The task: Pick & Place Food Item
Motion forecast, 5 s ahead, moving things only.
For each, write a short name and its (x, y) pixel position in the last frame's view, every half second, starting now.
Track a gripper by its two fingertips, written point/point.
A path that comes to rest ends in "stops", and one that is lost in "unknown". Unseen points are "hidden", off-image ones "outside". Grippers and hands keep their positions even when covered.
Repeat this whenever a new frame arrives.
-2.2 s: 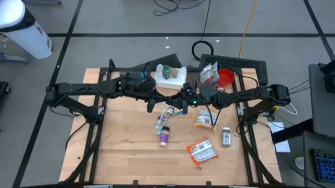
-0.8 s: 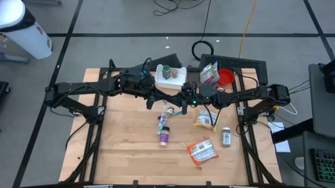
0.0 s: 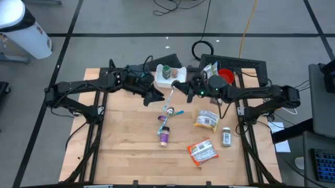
silver spoon with light blue handle: (169, 96) (170, 88) (170, 82) (170, 82) (171, 81) (171, 81) (171, 80) (169, 80) (158, 69) (145, 56) (139, 60)
robot's left gripper: (164, 96)/(165, 99) (164, 89)/(167, 93) (167, 86)/(169, 90) (168, 82)/(170, 86) (166, 80)/(169, 84) (166, 80)/(167, 81) (166, 81)/(167, 82) (166, 82)/(166, 83) (148, 69)/(149, 70) (137, 61)/(137, 62) (131, 77)/(131, 77)
robot's right gripper: (174, 85)/(174, 85) (178, 76)/(178, 76) (179, 72)/(179, 72) (179, 72)/(179, 72) (179, 71)/(179, 71) (180, 71)/(180, 71) (179, 71)/(179, 71) (178, 71)/(180, 70) (182, 67)/(184, 66) (182, 67)/(185, 66) (183, 69)/(186, 68)

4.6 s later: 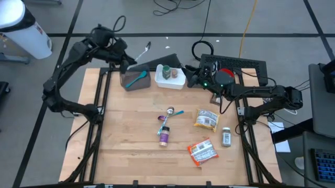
silver spoon with light blue handle: (142, 54) (139, 62) (136, 70) (137, 72) (137, 73) (137, 75) (139, 77) stops
robot's left gripper: (137, 62)/(137, 63) (129, 81)/(129, 81) (128, 82)/(129, 83) (132, 78)/(133, 78) (129, 78)/(129, 78) (132, 80)/(132, 80) (134, 82)/(134, 82) (135, 84)/(136, 84) stops
robot's right gripper: (182, 67)/(185, 66) (183, 69)/(187, 67) (184, 71)/(187, 69) (186, 75)/(188, 74) stops

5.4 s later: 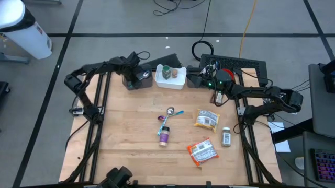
robot's left gripper: (134, 82)/(137, 85) (131, 68)/(135, 70) (116, 55)/(119, 57) (110, 75)/(112, 78) (126, 87)/(127, 88) (138, 94)/(138, 95) (149, 104)/(150, 107) (164, 106)/(166, 110) (165, 97)/(167, 101) (166, 94)/(167, 97) (161, 109)/(162, 112)
robot's right gripper: (186, 75)/(188, 74) (186, 75)/(188, 74) (187, 74)/(188, 74) (188, 74)/(190, 74) (183, 80)/(185, 81) (181, 80)/(184, 81) (181, 79)/(183, 79) (180, 80)/(182, 79) (178, 84)/(180, 84) stops

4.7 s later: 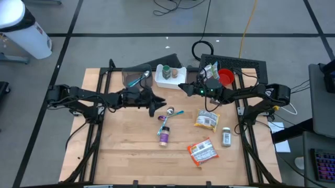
iridescent purple spoon: (170, 115) (170, 115) (170, 115) (170, 115) (170, 115) (171, 115) (175, 115) (176, 108) (172, 90) (175, 87) (179, 90)
robot's left gripper: (166, 100)/(167, 103) (156, 115)/(158, 118) (151, 119)/(154, 120) (154, 120)/(157, 120) (158, 121)/(161, 121) (159, 119)/(162, 118) (161, 119)/(161, 119) (166, 112)/(166, 112) (158, 85)/(158, 85) (164, 78)/(164, 78) (168, 80)/(168, 80)
robot's right gripper: (178, 85)/(180, 84) (178, 85)/(180, 84) (178, 85)/(180, 84) (178, 85)/(180, 84) (178, 85)/(180, 85) (178, 86)/(180, 85) (178, 85)/(180, 85) (180, 82)/(179, 80) (178, 85)/(178, 80) (173, 83)/(174, 79) (171, 83)/(172, 79)

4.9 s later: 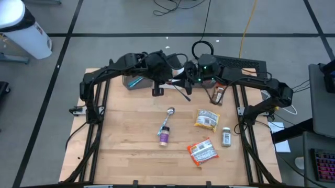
iridescent purple spoon: (178, 90) (180, 90) (181, 88) (180, 81) (186, 56) (186, 60) (192, 61) (192, 61) (192, 61) (191, 62) (187, 66)
robot's left gripper: (168, 80)/(168, 80) (169, 80)/(169, 80) (170, 77)/(170, 78) (165, 59)/(166, 65) (162, 54)/(166, 60) (182, 70)/(184, 76) (186, 69)/(188, 74) (189, 73)/(190, 78) (191, 73)/(192, 77) (191, 74)/(191, 75) (188, 75)/(188, 75)
robot's right gripper: (172, 83)/(173, 78) (171, 83)/(172, 80) (171, 81)/(171, 81) (172, 74)/(172, 74) (184, 46)/(184, 46) (184, 48)/(184, 48) (193, 48)/(193, 48) (193, 48)/(193, 48) (193, 49)/(193, 49) (192, 50)/(192, 50) (192, 53)/(192, 50)

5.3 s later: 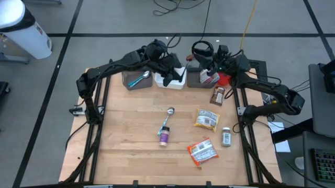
iridescent purple spoon: (185, 68) (176, 82) (171, 86) (169, 87) (169, 86) (169, 84) (170, 81) (172, 77) (172, 74) stops
robot's left gripper: (182, 79)/(182, 79) (168, 90)/(168, 90) (162, 93)/(162, 93) (158, 94)/(158, 94) (158, 94)/(158, 94) (159, 94)/(159, 94) (158, 79)/(159, 85) (162, 67)/(163, 76) (164, 69)/(165, 78) (161, 65)/(164, 74) (162, 66)/(163, 72)
robot's right gripper: (195, 53)/(194, 49) (191, 69)/(190, 65) (184, 78)/(183, 73) (177, 82)/(177, 78) (177, 83)/(177, 79) (177, 78)/(177, 77) (179, 74)/(179, 74) (181, 68)/(181, 68) (182, 66)/(182, 66) (180, 64)/(180, 64) (180, 64)/(180, 64)

